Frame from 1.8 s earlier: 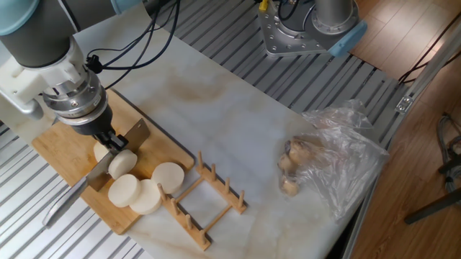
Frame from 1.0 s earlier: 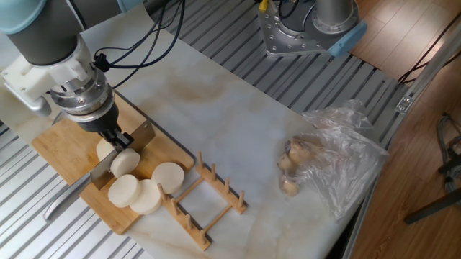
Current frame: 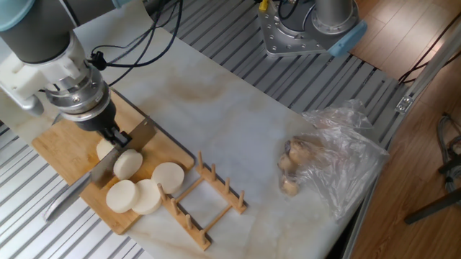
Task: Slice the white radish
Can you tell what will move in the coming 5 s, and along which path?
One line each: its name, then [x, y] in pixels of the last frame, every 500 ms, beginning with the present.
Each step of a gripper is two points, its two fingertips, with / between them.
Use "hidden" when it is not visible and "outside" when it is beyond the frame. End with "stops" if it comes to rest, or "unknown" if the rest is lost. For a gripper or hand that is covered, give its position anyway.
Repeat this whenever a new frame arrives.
steel cleaver: [105, 168] [99, 170] [96, 170] [96, 171] [96, 172] [97, 173] stops
gripper: [121, 147]/[120, 146] [113, 150]/[113, 149] [111, 150]/[110, 150] [113, 156]/[110, 153] [113, 160]/[106, 155] [106, 162]/[99, 157] [99, 168]/[93, 164] [103, 168]/[98, 165] [105, 170]/[100, 167] stops

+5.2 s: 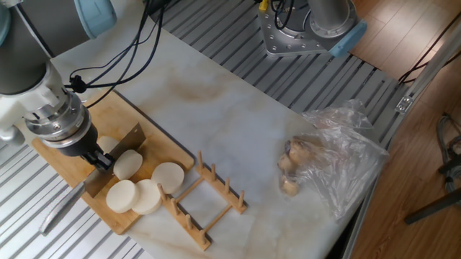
steel cleaver: [99, 176] [99, 176] [94, 168] [86, 150] [80, 143] [82, 146] [85, 149] [86, 150] [87, 151] stops
gripper: [108, 171]/[104, 168] [105, 170]/[105, 169] [101, 164]/[101, 164] [96, 149]/[96, 148] [87, 137]/[86, 137] [88, 141]/[87, 141] [90, 144]/[90, 144] [91, 145]/[90, 145] [91, 148]/[90, 147] stops

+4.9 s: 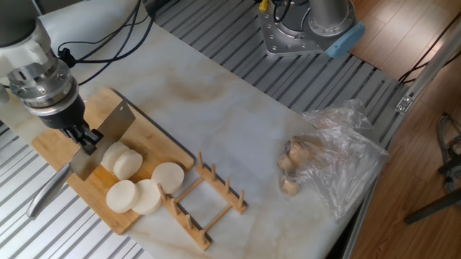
steel cleaver: [87, 154] [88, 155] [89, 157] [89, 157] [89, 155] [88, 158] [84, 165] [81, 170] stops
gripper: [91, 151]/[90, 150] [93, 155]/[92, 154] [96, 156]/[95, 155] [95, 154]/[94, 154] [93, 155]/[89, 152] [95, 155]/[88, 151] [96, 153]/[87, 148] [94, 152]/[87, 148] [89, 154]/[82, 150] [83, 156]/[78, 153] [81, 156]/[81, 156]

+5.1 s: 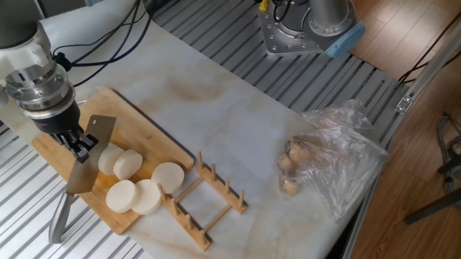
steel cleaver: [82, 171] [84, 168] [89, 159] stops
white radish chunk: [107, 158] [109, 156] [113, 147] [116, 142] [116, 147] stops
gripper: [82, 155]/[82, 155] [92, 149]/[92, 149] [95, 138]/[95, 138] [96, 140]/[92, 138] [101, 146]/[90, 141] [104, 140]/[94, 135] [100, 141]/[91, 137] [106, 138]/[96, 135] [108, 135]/[98, 132] [110, 137]/[98, 132] [108, 142]/[98, 138]

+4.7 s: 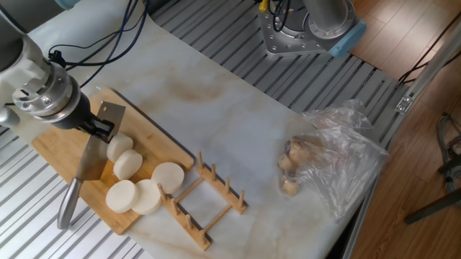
gripper: [110, 139]/[98, 134] [108, 141]/[98, 136] [108, 136]/[98, 132] [105, 136]/[95, 132] [104, 141]/[94, 137] [108, 135]/[99, 132] [106, 134]/[97, 131] [107, 134]/[97, 131] [111, 130]/[103, 126] [113, 128]/[105, 125] [110, 125]/[109, 125]

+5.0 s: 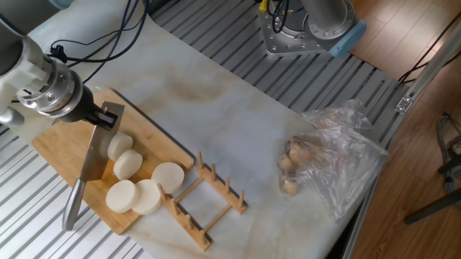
steel cleaver: [94, 158] [94, 157] [95, 157] [95, 160] [95, 160] [81, 173] [72, 181] [78, 177] stops
white radish chunk: [117, 146] [118, 145] [119, 144] [119, 145] [120, 145] [109, 158] [102, 166] [106, 160] stops
round white radish slice: [122, 196] [122, 196] [122, 196] [121, 199] [120, 199] [117, 201] stops
gripper: [110, 125]/[109, 124] [113, 128]/[112, 127] [114, 131]/[114, 131] [117, 138]/[116, 137] [117, 139]/[117, 139] [113, 143]/[113, 143] [108, 151]/[108, 151] [115, 145]/[114, 145] [116, 140]/[116, 140] [120, 146]/[113, 142] [119, 147]/[111, 143]

